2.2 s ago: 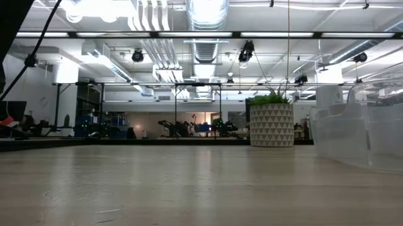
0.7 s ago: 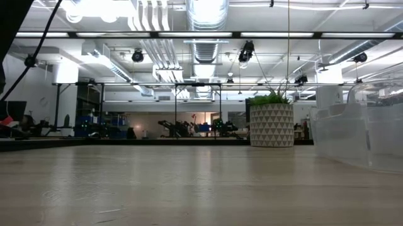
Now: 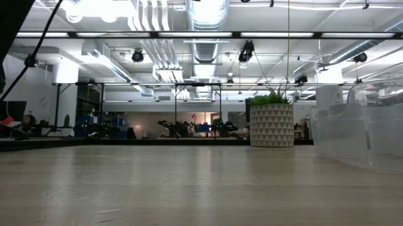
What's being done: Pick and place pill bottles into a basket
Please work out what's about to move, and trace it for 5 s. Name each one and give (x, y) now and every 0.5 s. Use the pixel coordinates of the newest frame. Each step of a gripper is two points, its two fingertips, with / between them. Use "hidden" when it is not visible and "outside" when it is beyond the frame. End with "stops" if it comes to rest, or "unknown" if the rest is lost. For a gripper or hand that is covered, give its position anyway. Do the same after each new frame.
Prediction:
white pill bottle: hidden hidden hidden hidden (346, 11) (352, 23) (363, 43) (374, 62) (379, 76) (382, 90) (385, 103)
left gripper: outside outside outside outside outside outside outside (147, 30)/(148, 9) (136, 31)/(134, 10) (122, 32)/(116, 11) (109, 32)/(98, 13)
right gripper: outside outside outside outside outside outside outside (357, 50)/(393, 45) (359, 57)/(395, 53) (362, 66)/(398, 63) (365, 75)/(401, 73)

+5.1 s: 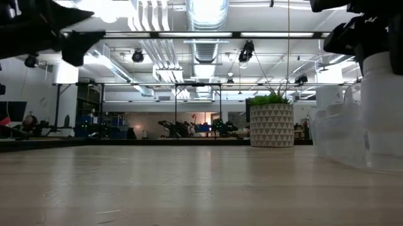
white pill bottle: (386, 105) (387, 118) (385, 128) (374, 128) stops
left gripper: (106, 33)/(94, 13) (107, 37)/(94, 18) (109, 41)/(93, 23) stops
right gripper: (366, 77)/(401, 75) (367, 95)/(401, 95) (365, 109)/(398, 111) (353, 110)/(390, 113) (343, 96)/(386, 99) (312, 30)/(318, 26) (273, 18)/(274, 0) (263, 18)/(264, 0) (267, 14)/(271, 0) (277, 10)/(285, 0) (312, 12)/(330, 1)

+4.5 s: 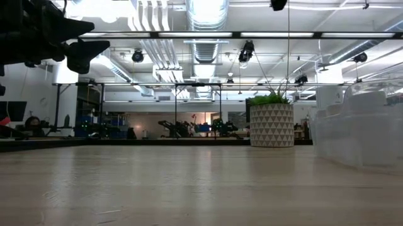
right gripper: (277, 10)/(285, 0) (312, 12)/(330, 1) (327, 31)/(345, 4) (338, 29)/(351, 3) (330, 46)/(348, 22) (317, 55)/(336, 39) stops

